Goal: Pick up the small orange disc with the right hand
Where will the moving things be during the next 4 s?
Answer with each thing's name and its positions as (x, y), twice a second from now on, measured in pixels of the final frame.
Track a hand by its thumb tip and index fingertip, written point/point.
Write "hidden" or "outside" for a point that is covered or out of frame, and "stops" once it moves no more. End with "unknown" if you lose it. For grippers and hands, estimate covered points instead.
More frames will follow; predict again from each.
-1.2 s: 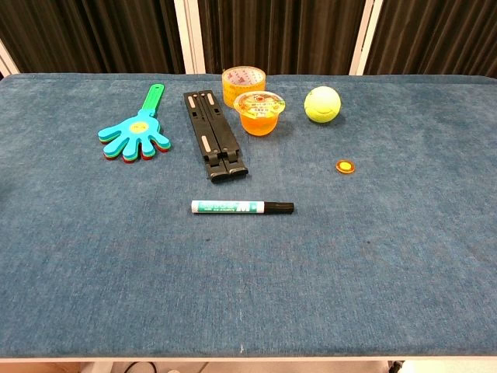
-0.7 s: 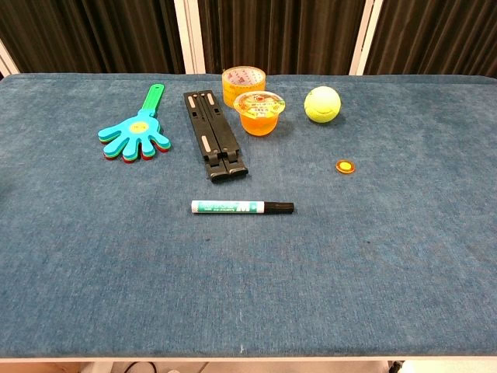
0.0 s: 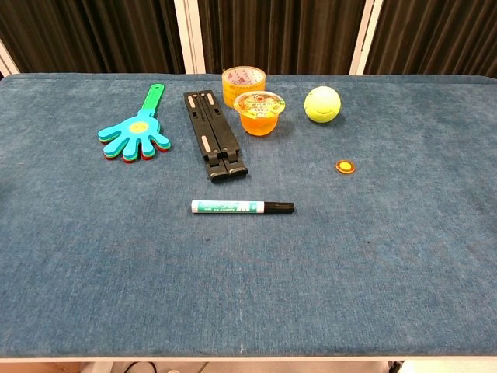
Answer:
small orange disc: (345, 166) (345, 166) (345, 166) (344, 166) (344, 165) (342, 162) (348, 141) (366, 78) (390, 38)
right robot hand: outside (467, 159)/(440, 89) (409, 168)/(390, 119) (374, 172)/(360, 137) (345, 175)/(337, 151) (339, 171)/(336, 154) (344, 148)/(343, 134) (362, 86)/(360, 70) (387, 48)/(383, 30)

